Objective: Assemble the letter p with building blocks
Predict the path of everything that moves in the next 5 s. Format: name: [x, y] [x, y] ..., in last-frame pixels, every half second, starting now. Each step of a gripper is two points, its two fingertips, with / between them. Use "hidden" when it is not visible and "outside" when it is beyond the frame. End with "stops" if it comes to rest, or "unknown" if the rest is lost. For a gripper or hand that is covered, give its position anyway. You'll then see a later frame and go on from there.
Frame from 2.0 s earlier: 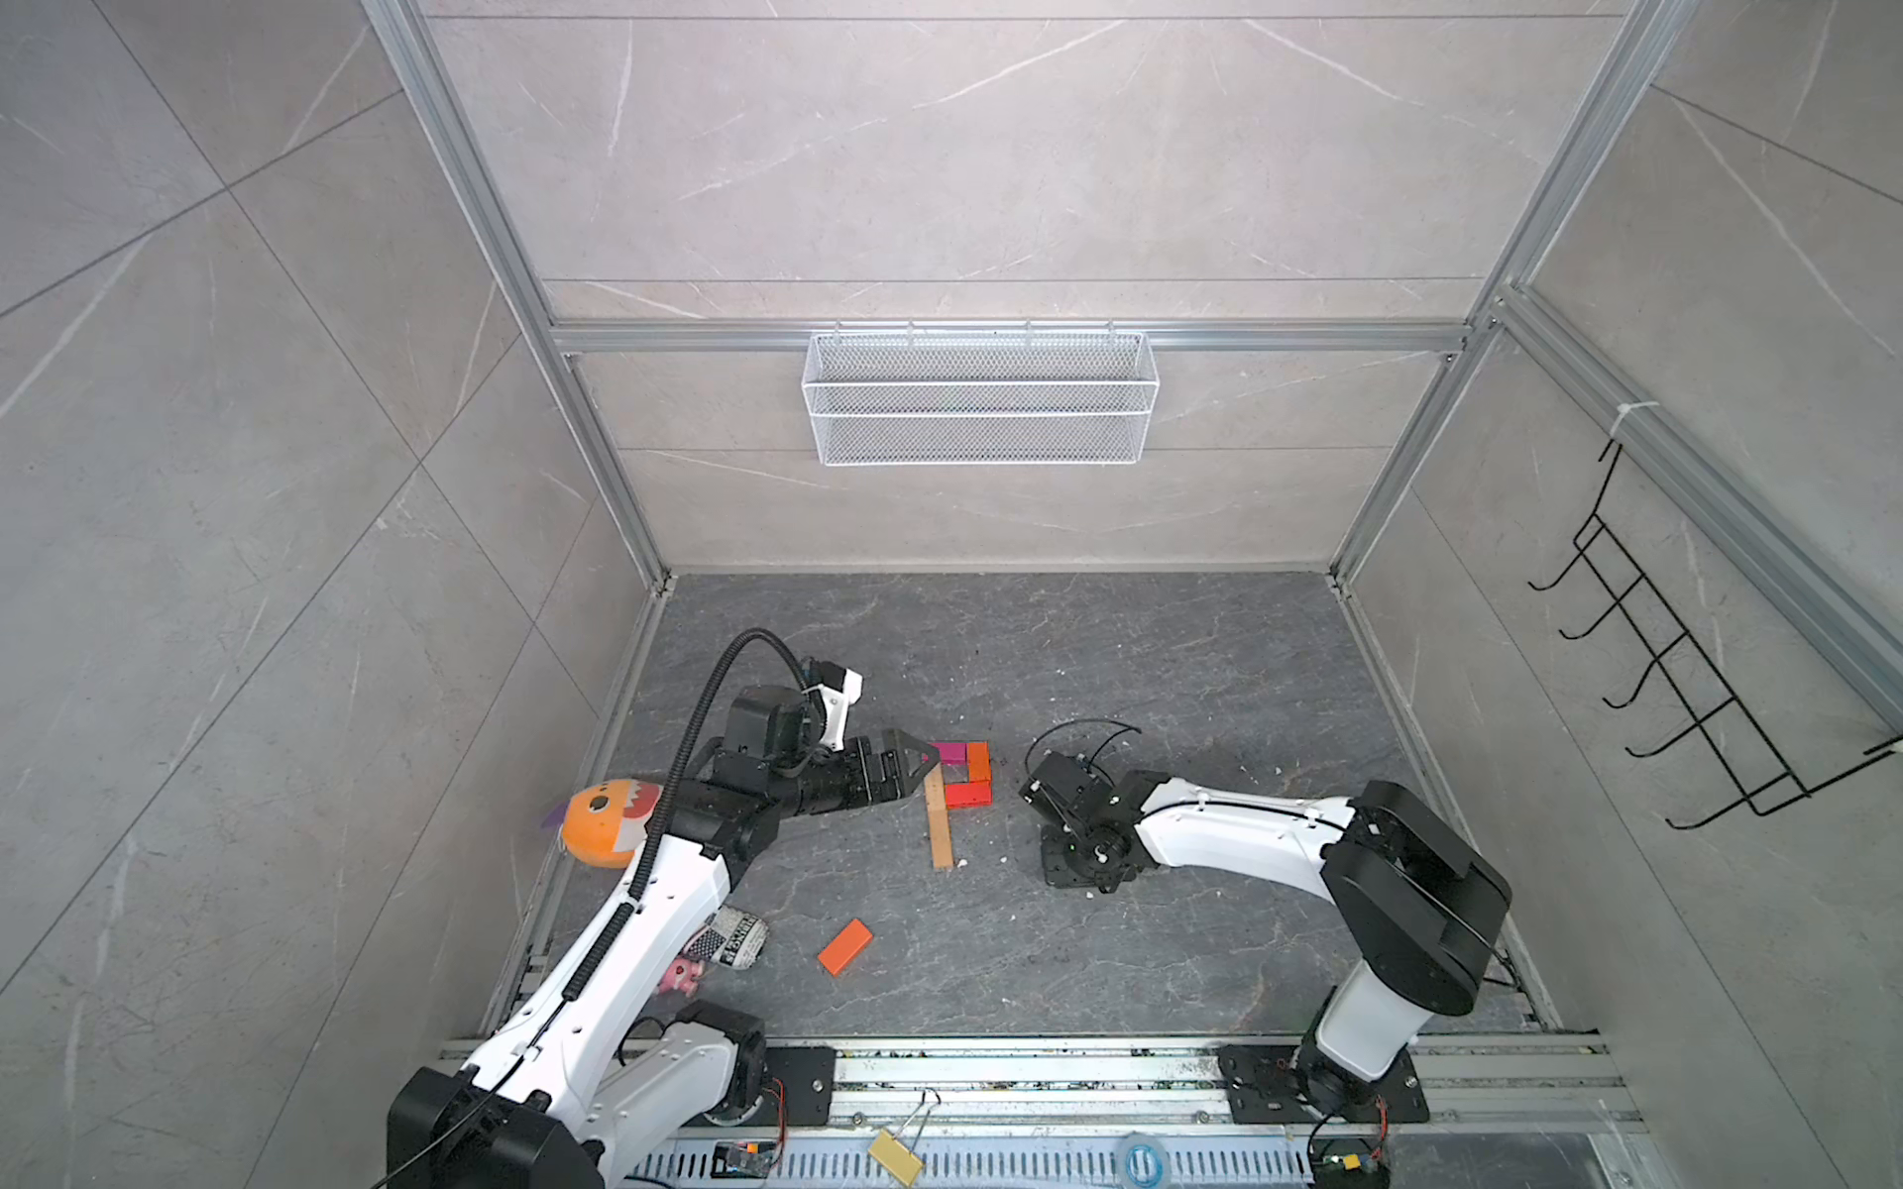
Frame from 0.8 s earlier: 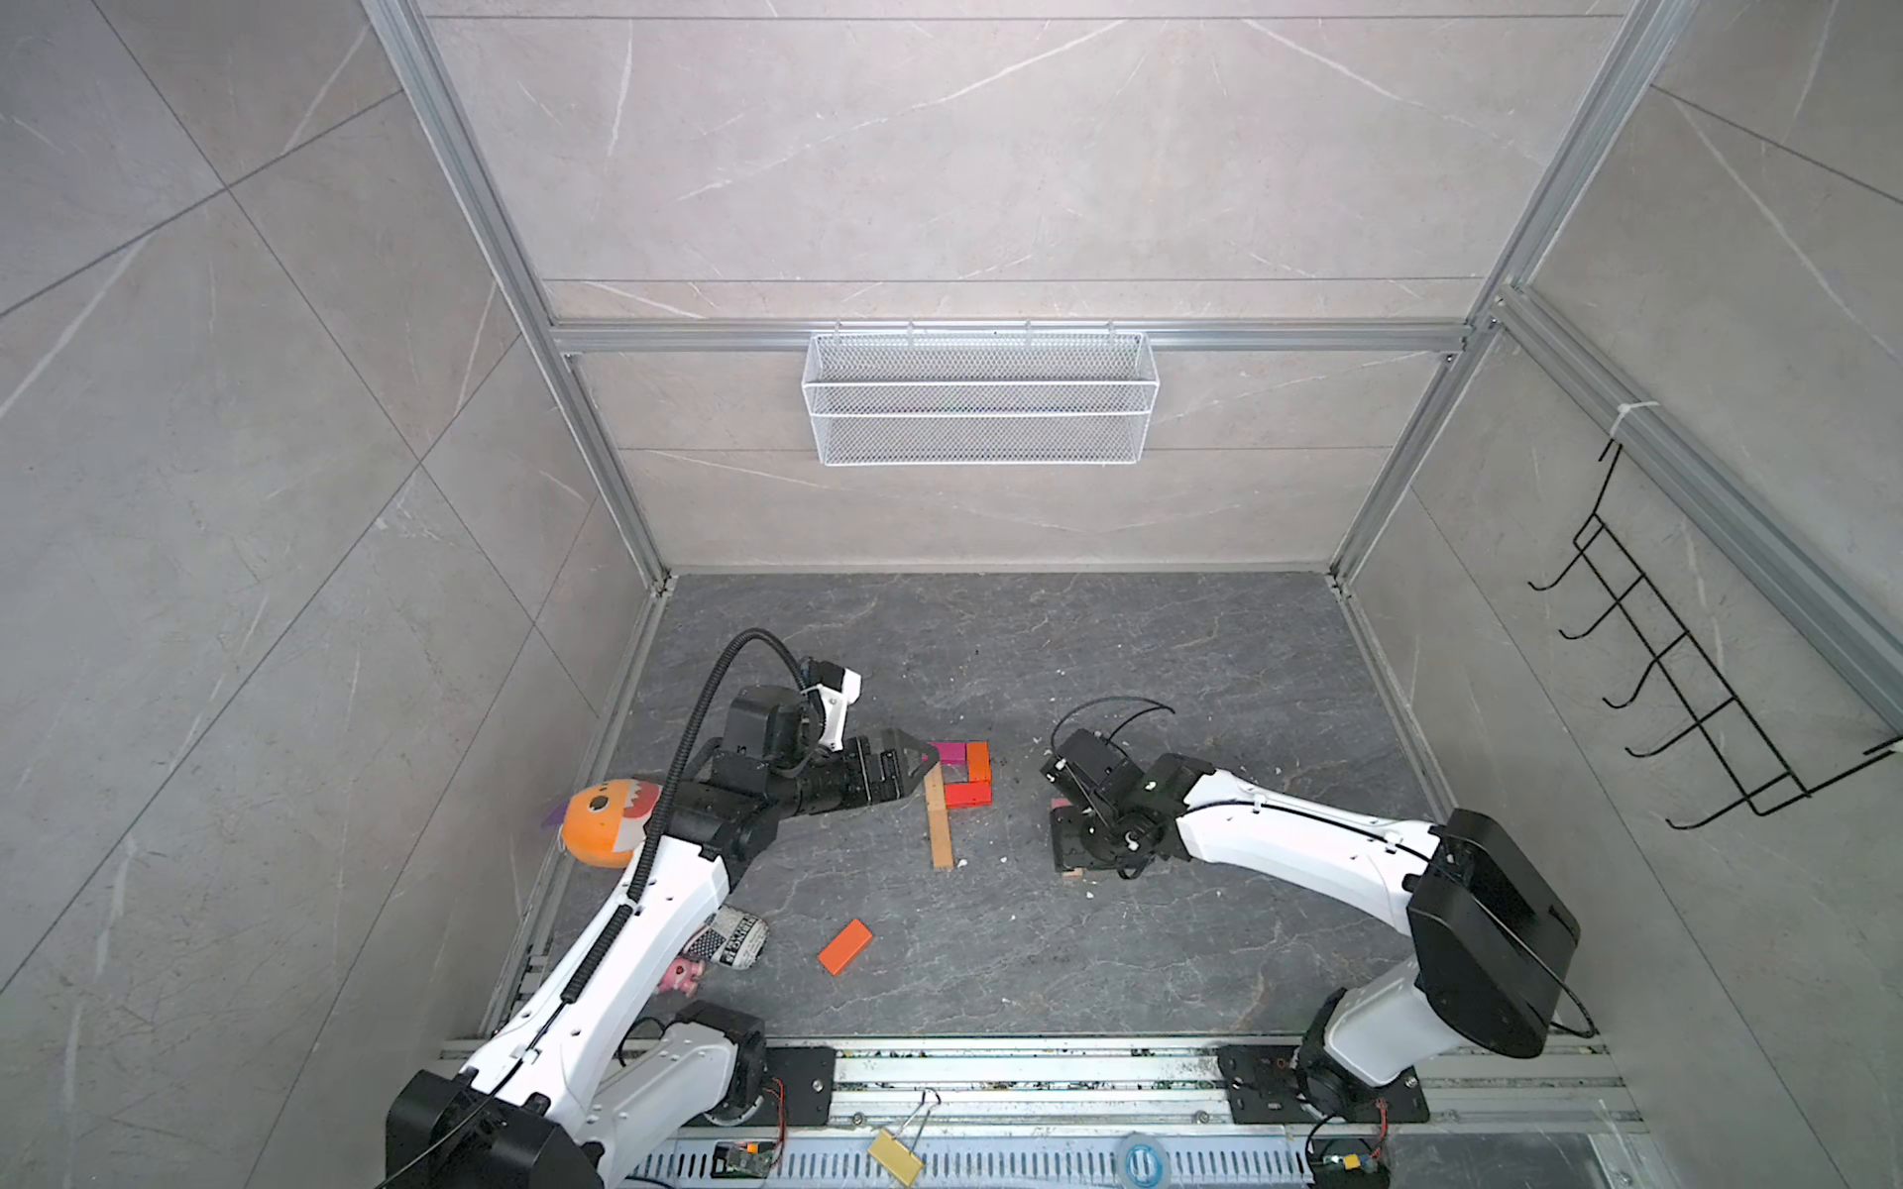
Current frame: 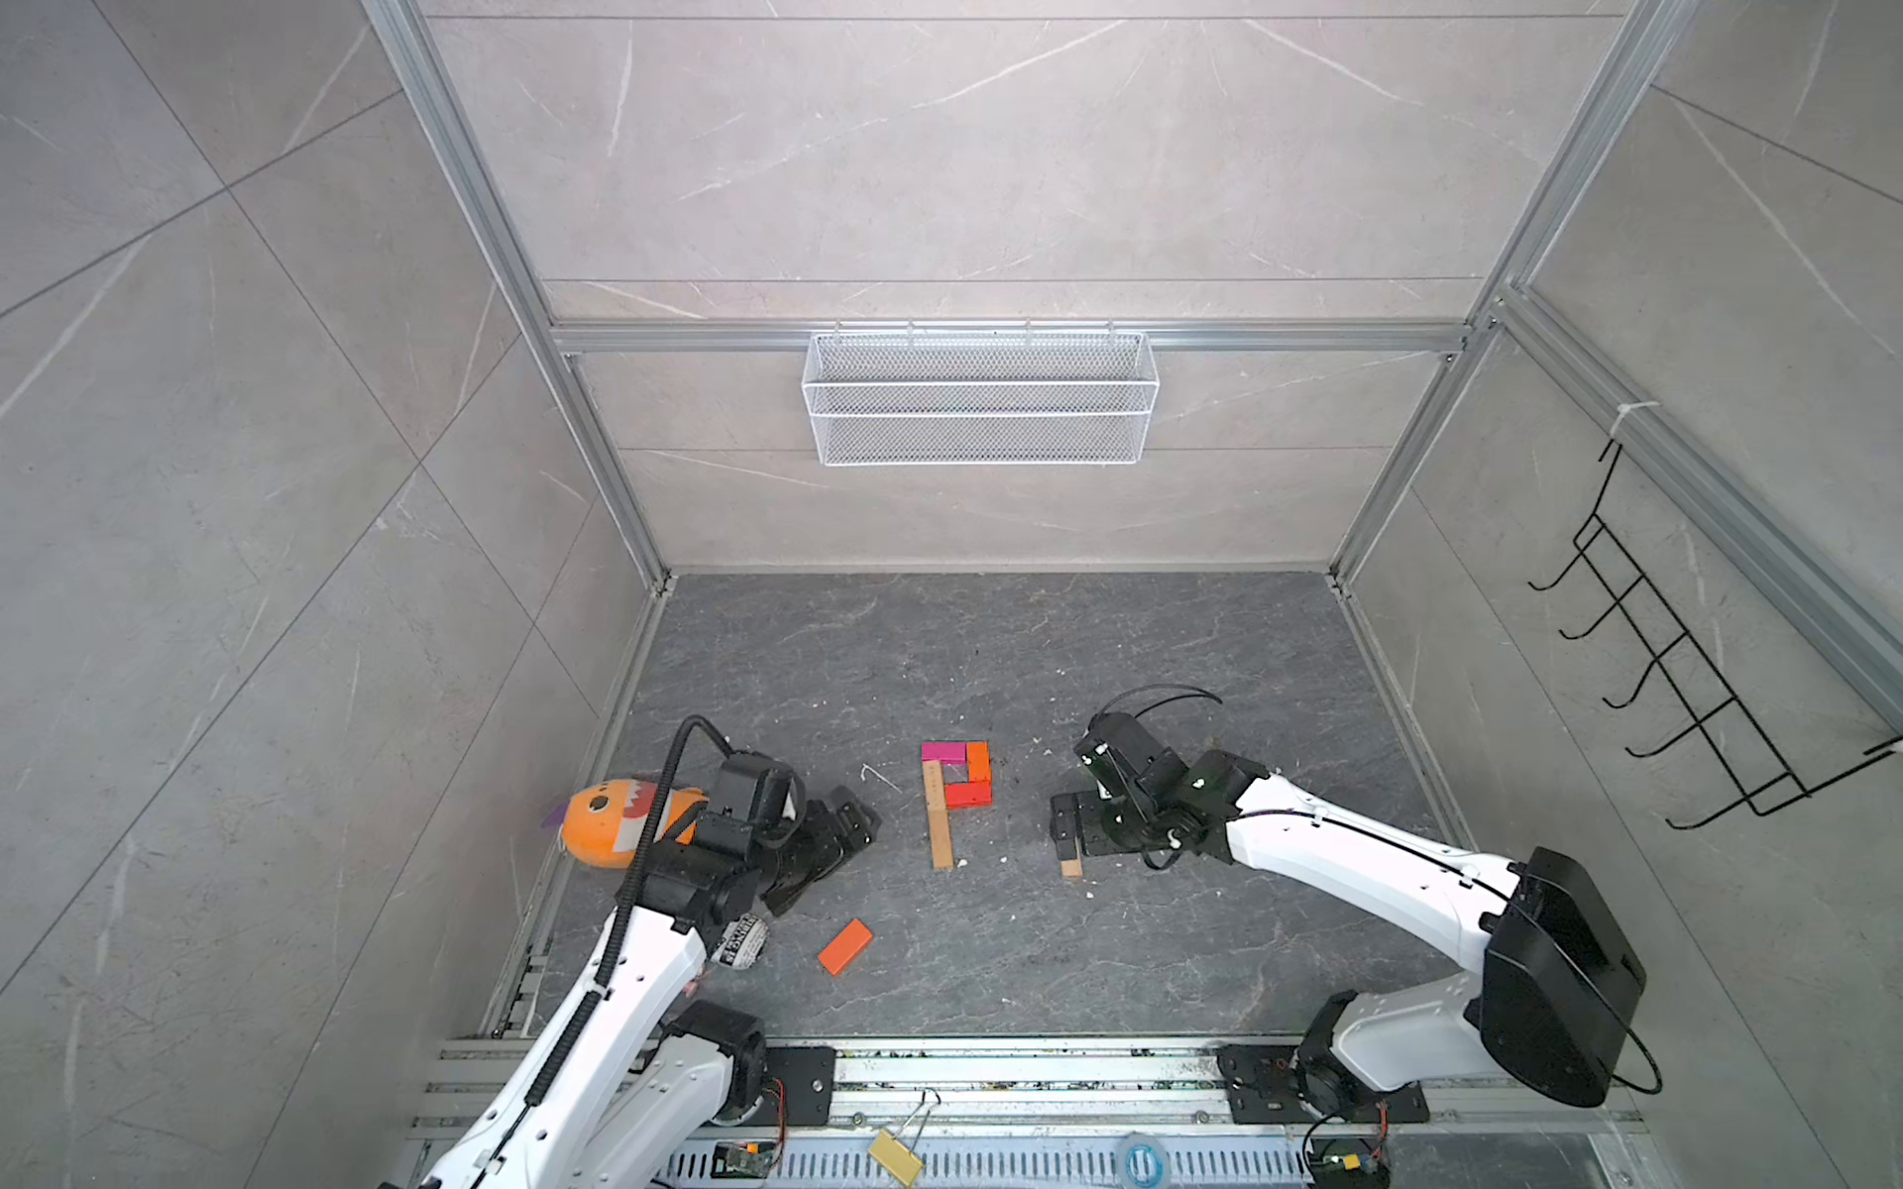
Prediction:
robot's left gripper: [818, 870]/[877, 821] [807, 971]/[873, 911] [813, 980]/[864, 921] [827, 968]/[865, 926] [895, 906]/[939, 884] [1054, 868]/[1103, 868] [1102, 864]/[1149, 866] [1106, 864]/[1153, 865] [1097, 856]/[1142, 854] stops
robot's right gripper: [1054, 830]/[1128, 823] [1062, 845]/[1133, 836] [1066, 852]/[1137, 843] [1066, 854]/[1136, 845] [1102, 825]/[1173, 830] [1174, 771]/[1240, 803] [1186, 767]/[1251, 802] [1193, 780]/[1259, 817] [1207, 787]/[1277, 824] stops

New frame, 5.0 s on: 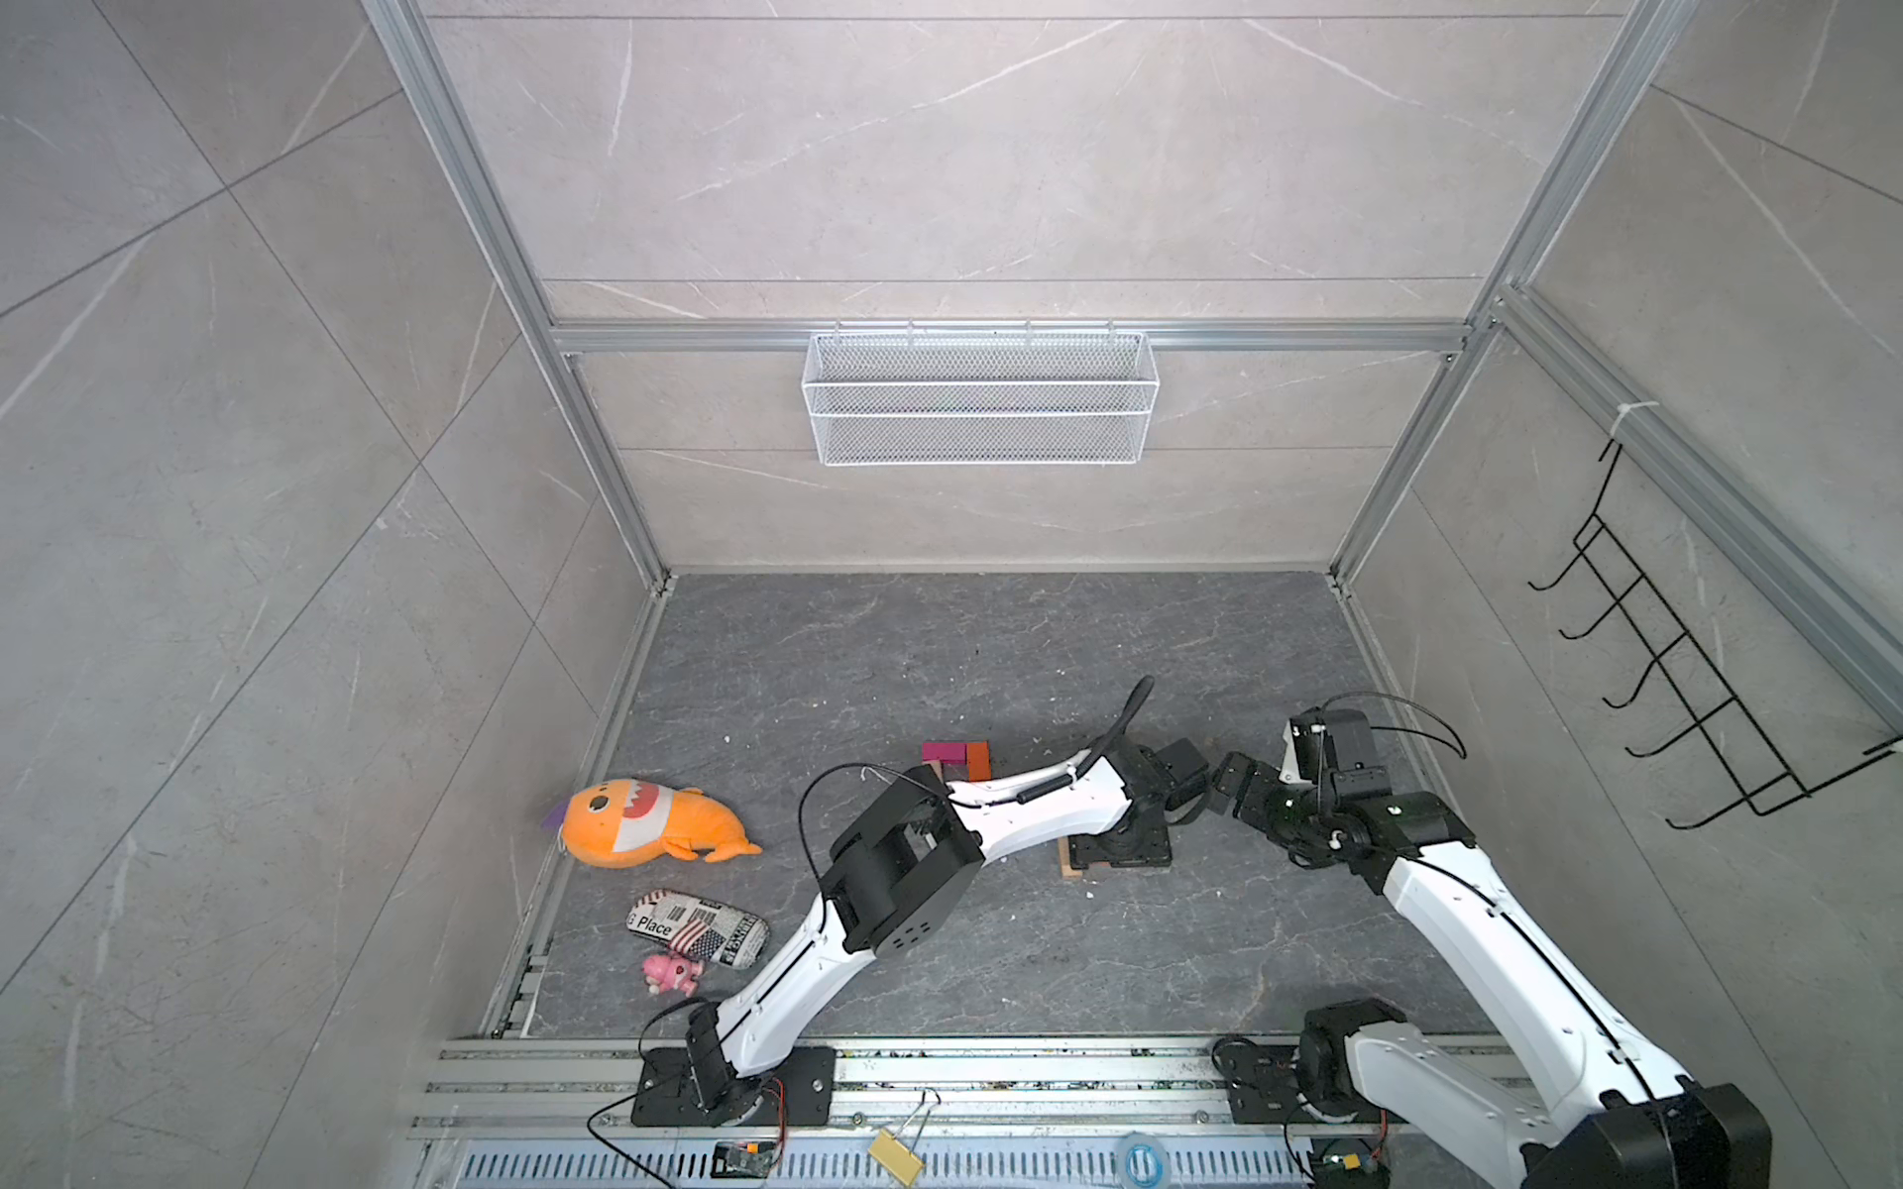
robot's left gripper: [1090, 858]/[1146, 855] [1119, 836]/[1183, 832] [1008, 851]/[1060, 840] [1021, 857]/[1067, 840] [1037, 851]/[1080, 836] [1035, 854]/[1078, 839] [1040, 857]/[1082, 843] stops
robot's right gripper: [1207, 784]/[1276, 821] [1202, 779]/[1269, 815] [1154, 848]/[1194, 866] [1130, 853]/[1164, 867] [1119, 846]/[1153, 860] [1114, 847]/[1147, 861] [1111, 843]/[1143, 856] [1108, 839]/[1140, 851] stops

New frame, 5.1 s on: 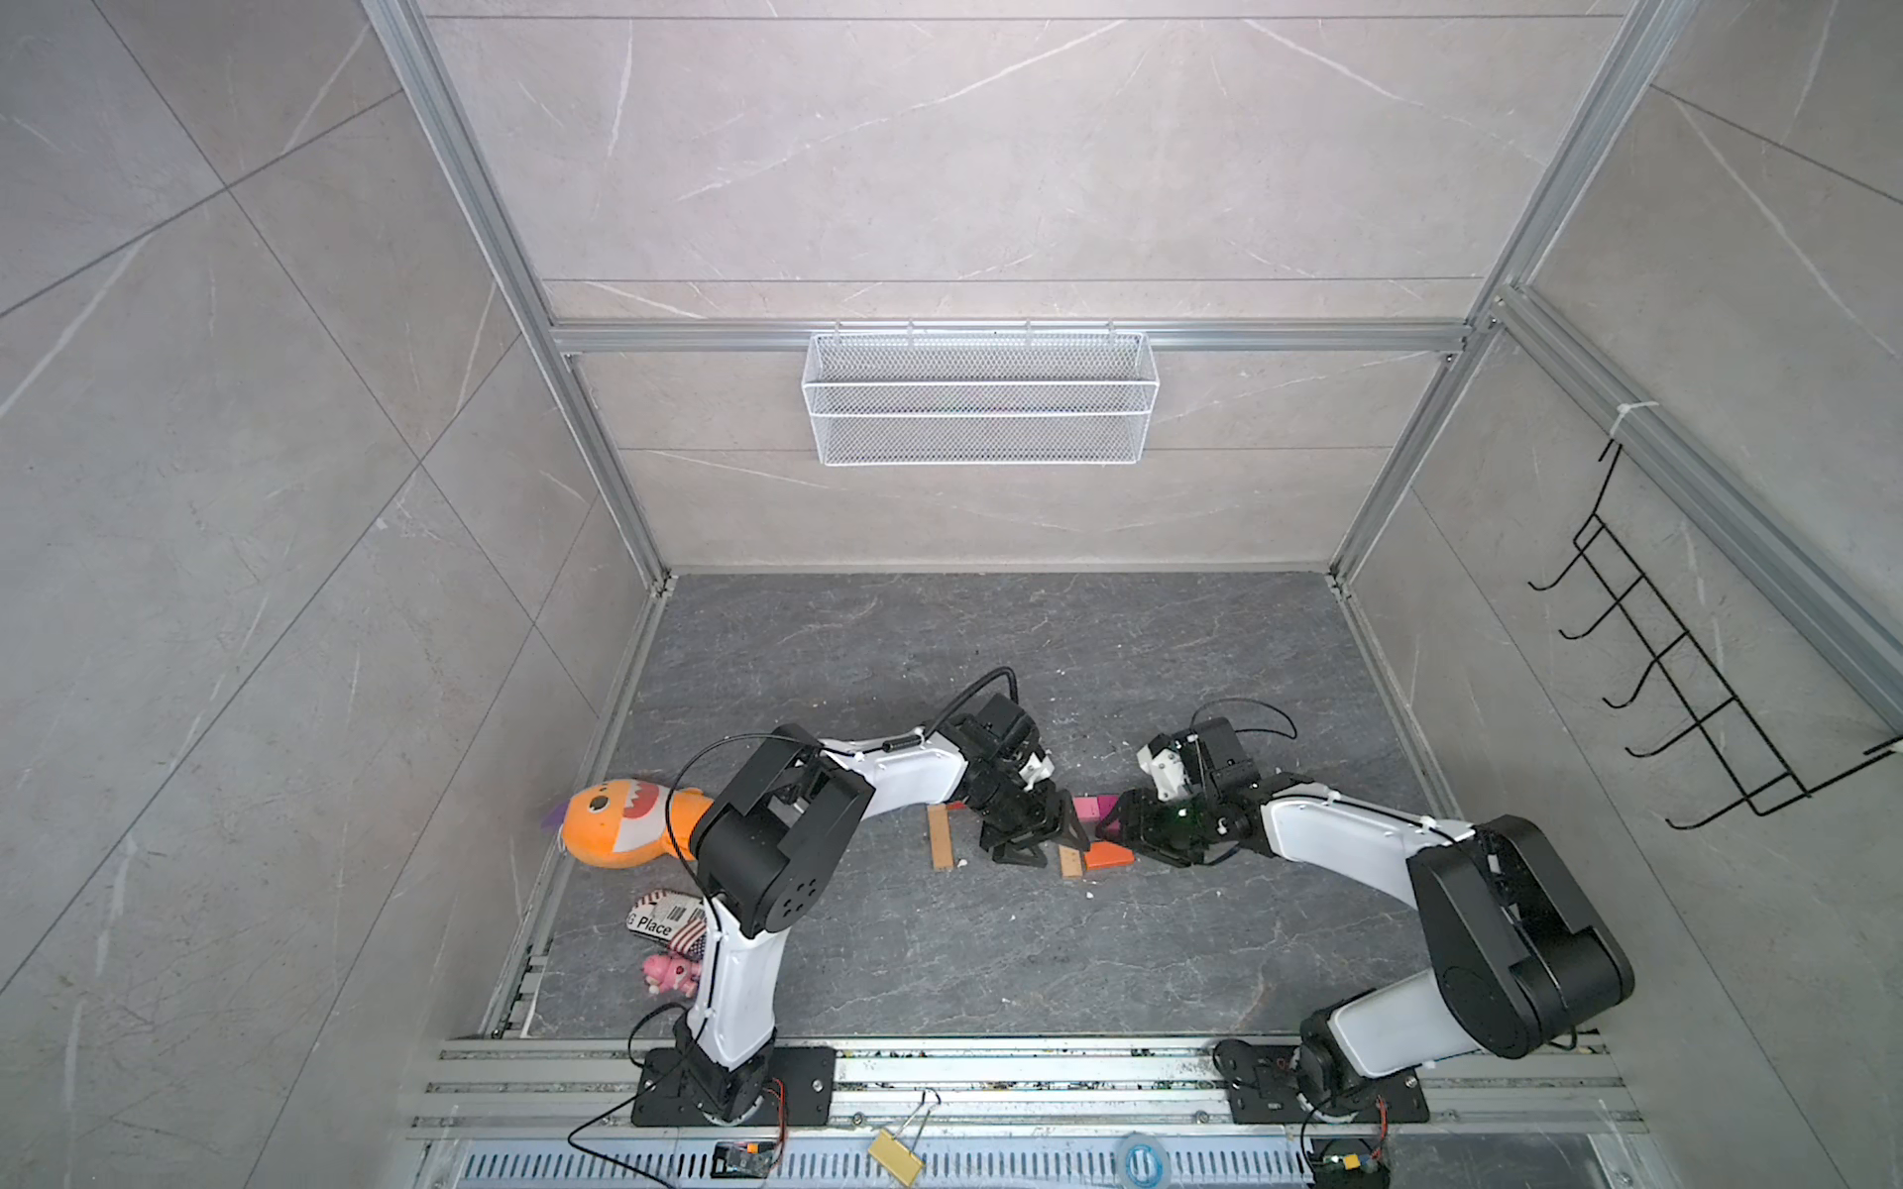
robot's right gripper: [1097, 833]/[1128, 845] [1097, 835]/[1129, 848] [1096, 840]/[1128, 852] [1095, 841]/[1128, 852] [1095, 841]/[1127, 853] [1094, 841]/[1126, 853] [1096, 823]/[1139, 838] [1088, 797]/[1129, 815] [1079, 787]/[1119, 804] [1077, 785]/[1117, 802] [1111, 803]/[1142, 815]

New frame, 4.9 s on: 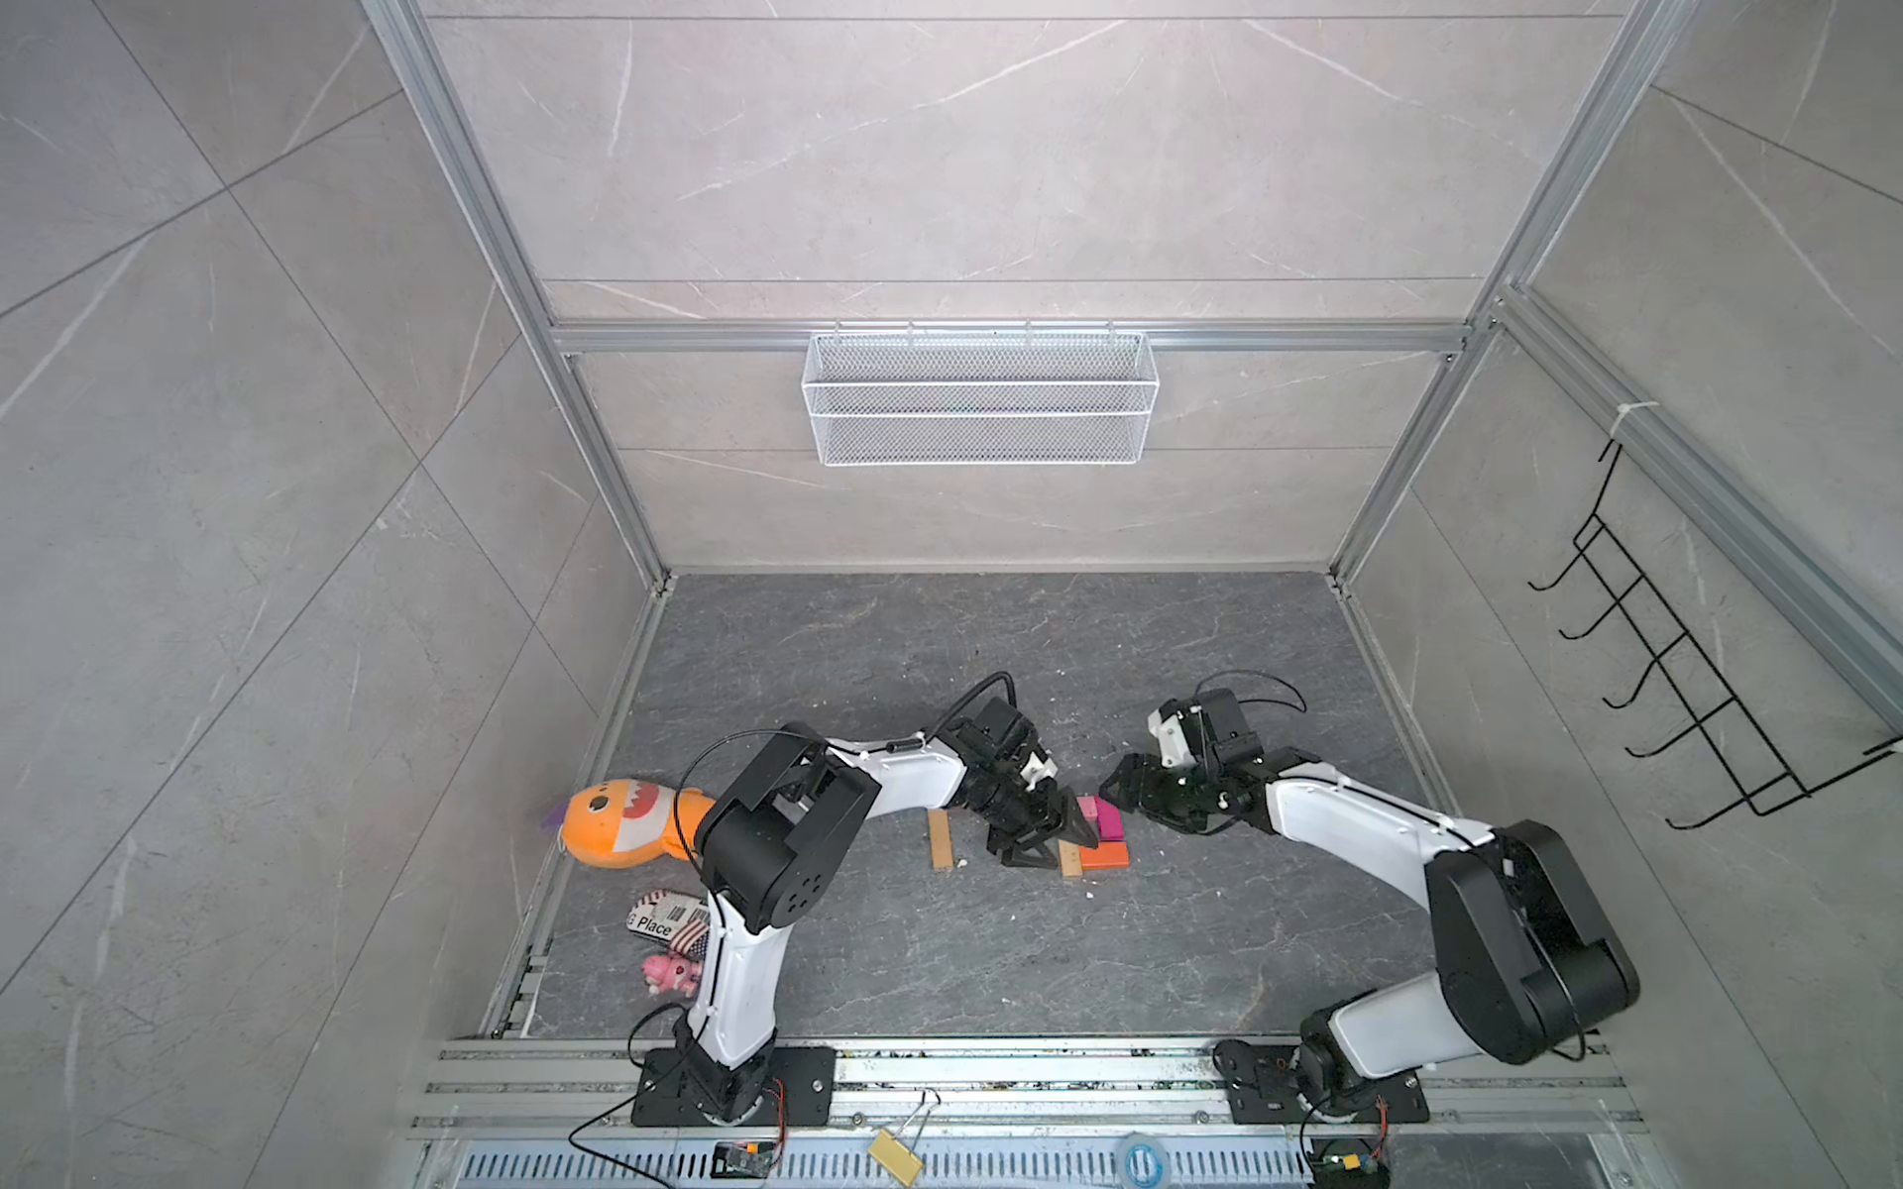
robot's left gripper: [1057, 864]/[1095, 844] [1036, 853]/[1075, 833] [1045, 820]/[1085, 798] [1052, 813]/[1091, 791] [1053, 814]/[1092, 791] [1051, 820]/[1089, 797] [1049, 823]/[1087, 801] [1049, 823]/[1086, 800] [1046, 822]/[1084, 799] [1008, 768]/[1053, 759] [933, 777]/[1002, 780]
robot's right gripper: [1101, 793]/[1139, 808] [1128, 877]/[1145, 883] [1128, 881]/[1145, 887] [1128, 880]/[1144, 886] [1125, 879]/[1143, 885] [1115, 876]/[1131, 881] [1111, 871]/[1128, 877] [1108, 866]/[1125, 872] [1115, 865]/[1138, 873] [1135, 795]/[1184, 812] [1139, 805]/[1190, 821]

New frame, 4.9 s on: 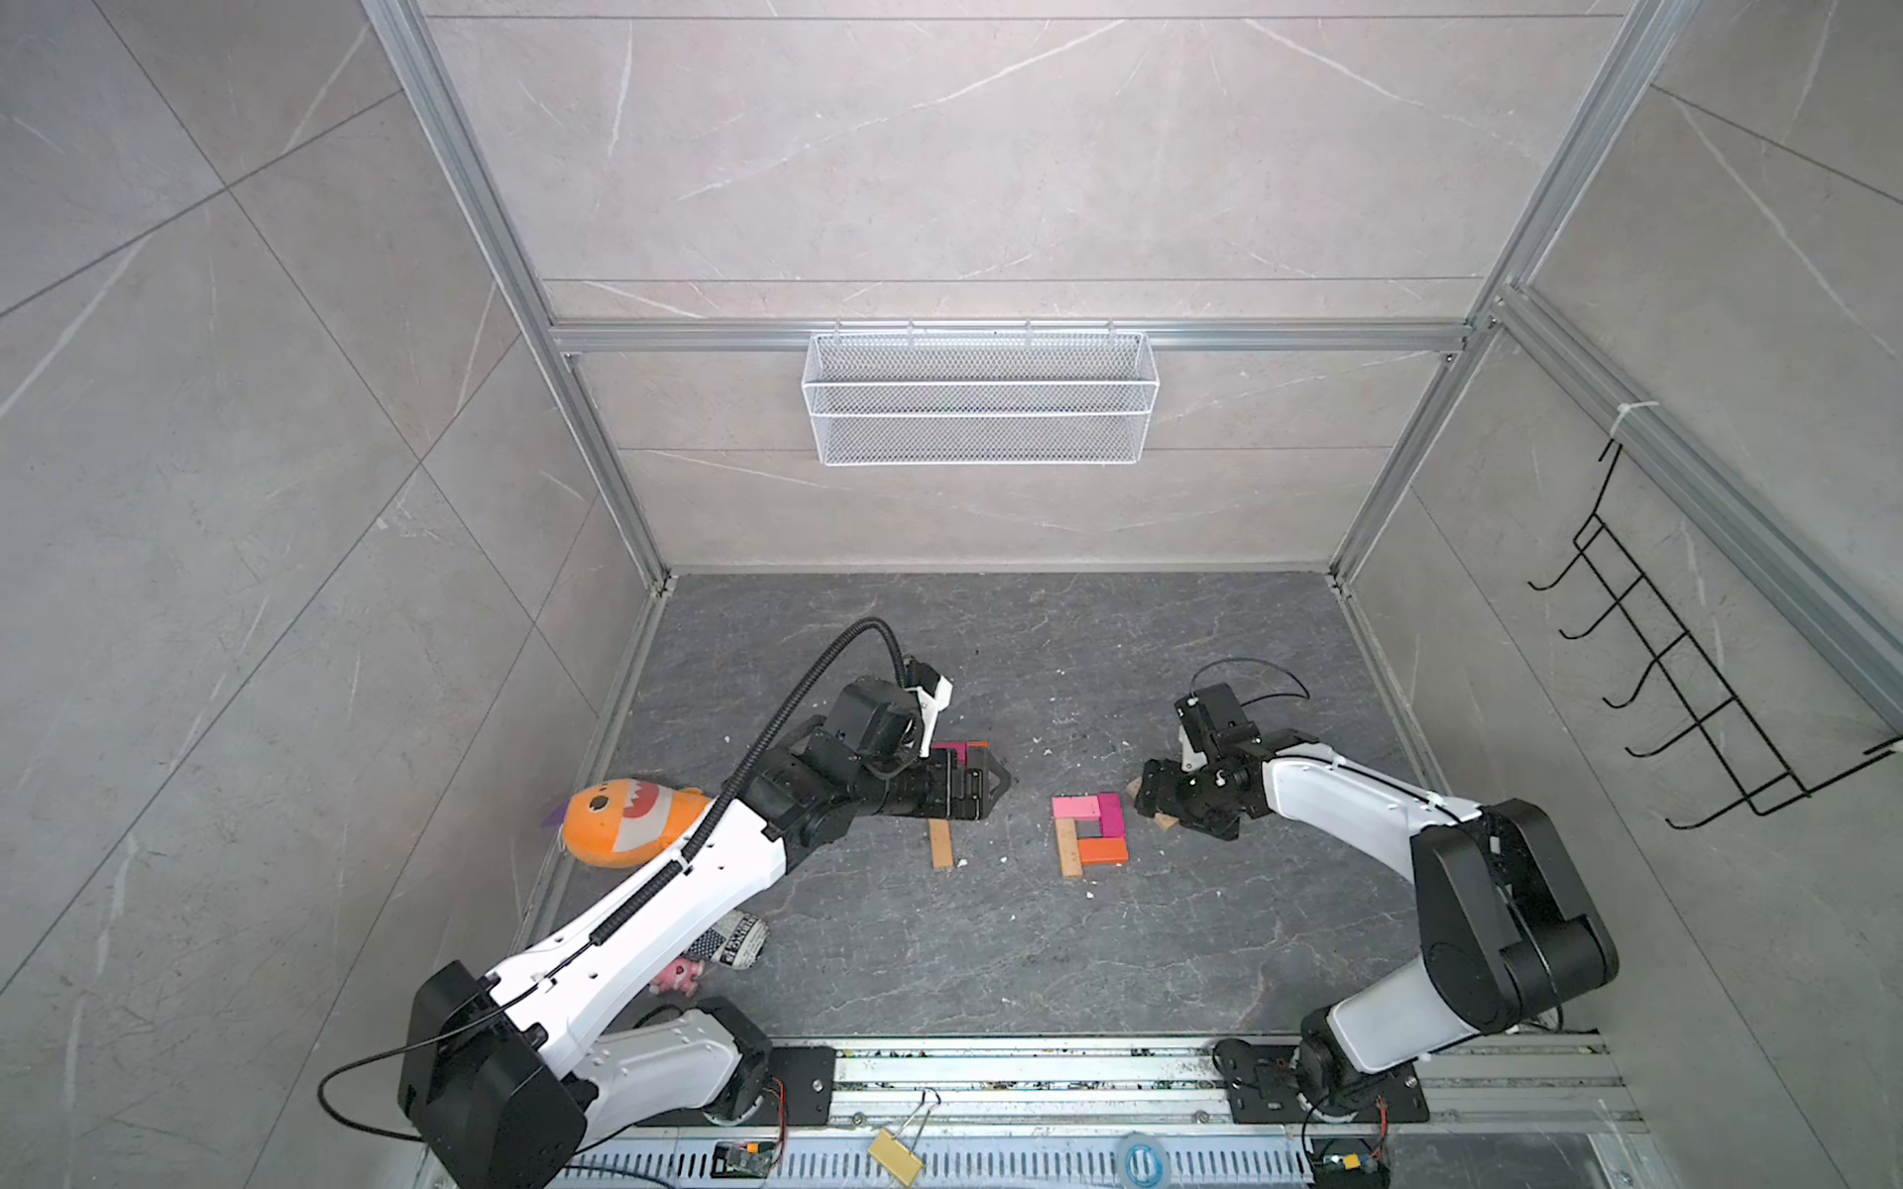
robot's left gripper: [939, 779]/[1007, 781] [931, 780]/[1000, 788] [932, 786]/[1001, 796] [938, 791]/[1004, 801] [939, 792]/[1005, 801] [940, 794]/[1006, 803] [934, 798]/[1000, 804] [934, 815]/[1001, 817] [941, 828]/[1006, 829] stops
robot's right gripper: [1137, 804]/[1191, 820] [1143, 805]/[1187, 817] [1151, 805]/[1177, 812] [1153, 809]/[1179, 816] [1155, 816]/[1175, 821] [1141, 817]/[1161, 819] [1104, 924]/[1125, 923] [1088, 939]/[1109, 939] [1077, 935]/[1097, 934] stops

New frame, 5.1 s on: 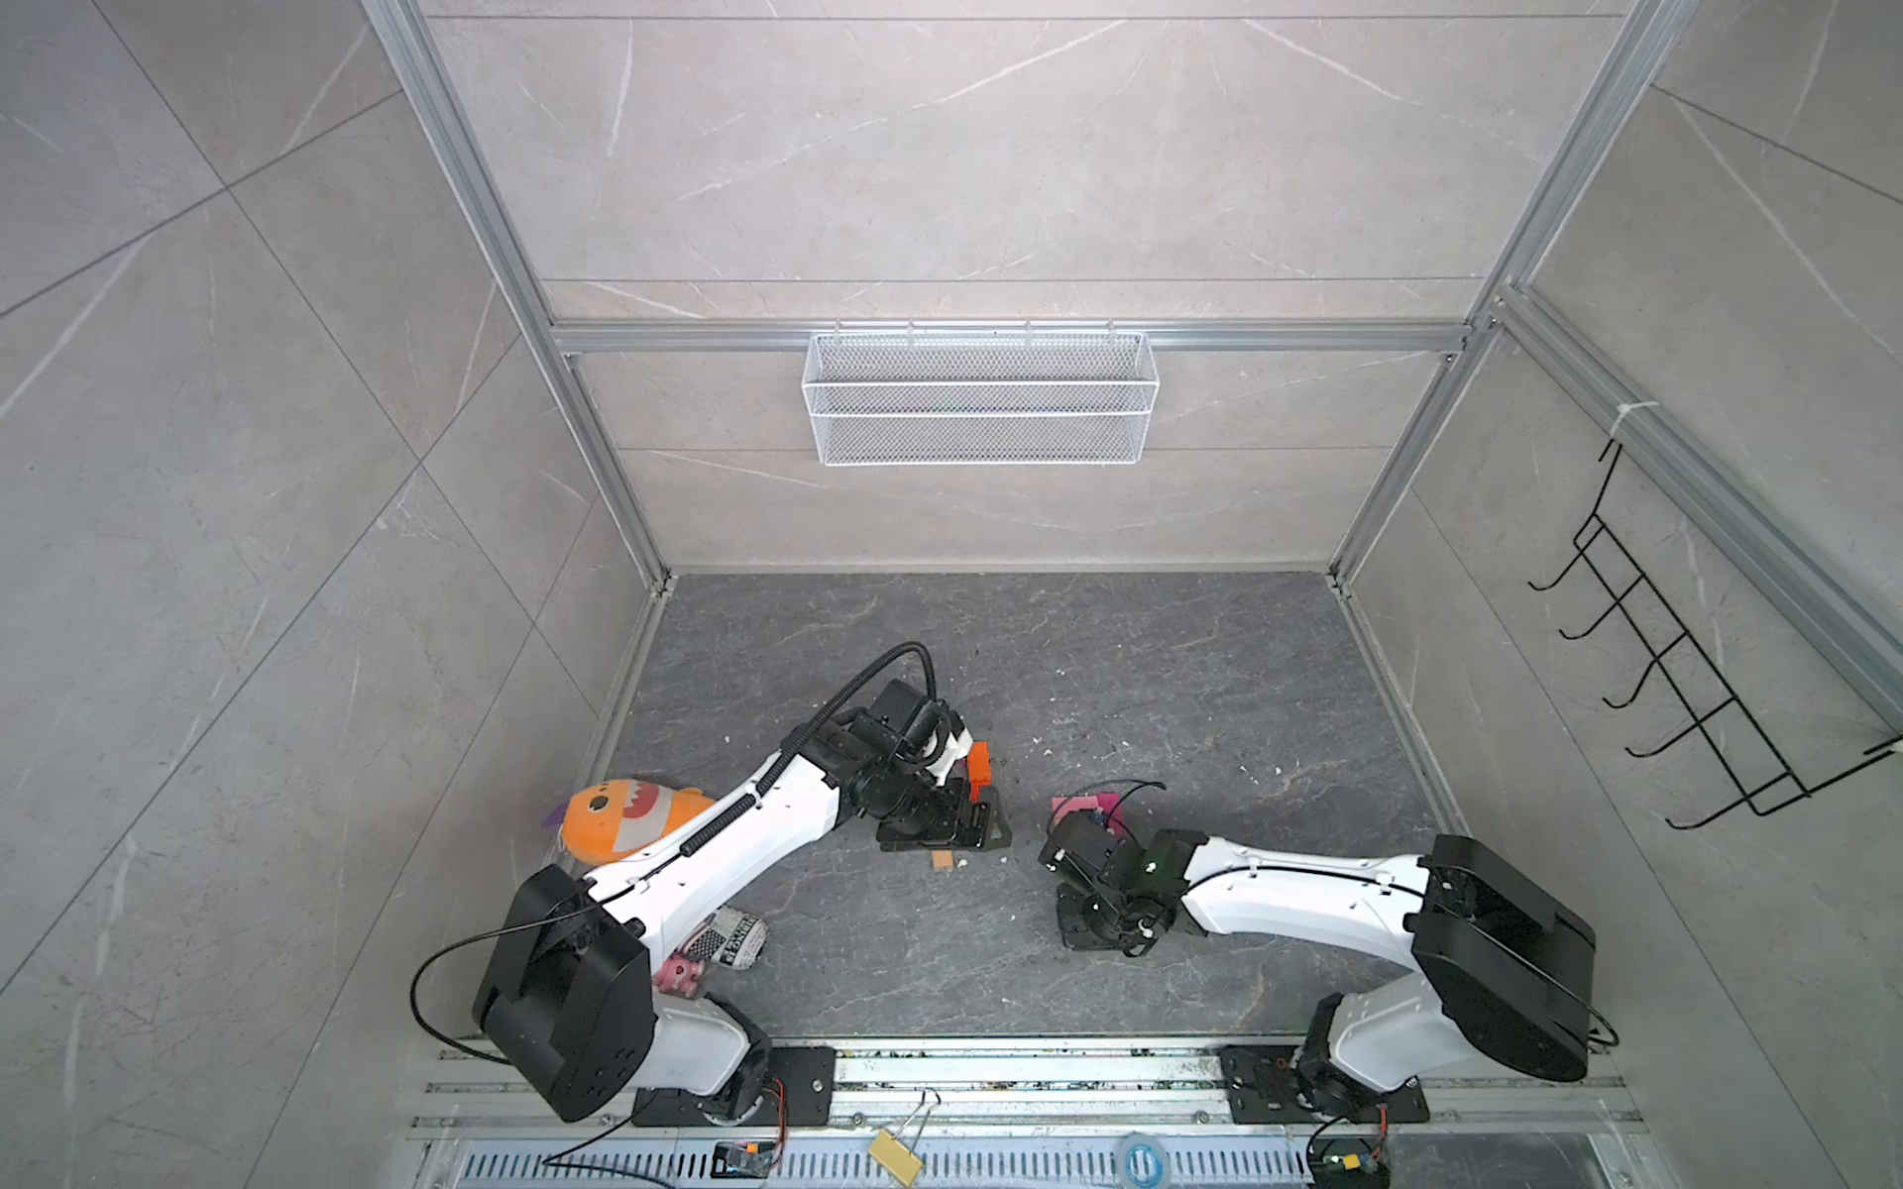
robot's left gripper: [942, 841]/[1008, 840] [943, 842]/[1008, 840] [949, 842]/[1011, 840] [992, 876]/[1004, 874] [1044, 928]/[1052, 927] [1056, 919]/[1063, 918] [1059, 918]/[1067, 917] [1060, 918]/[1068, 917] [1060, 915]/[1068, 913] [1033, 881]/[1043, 879] [890, 761]/[931, 735]
robot's right gripper: [1069, 929]/[1089, 929] [1067, 929]/[1092, 928] [1059, 925]/[1097, 925] [1095, 897]/[1113, 899] [1105, 903]/[1121, 905] [1095, 904]/[1111, 906] [1088, 900]/[1105, 903] [1091, 900]/[1107, 902] [1092, 901]/[1109, 904] [1108, 893]/[1128, 895] [1035, 821]/[1080, 823]

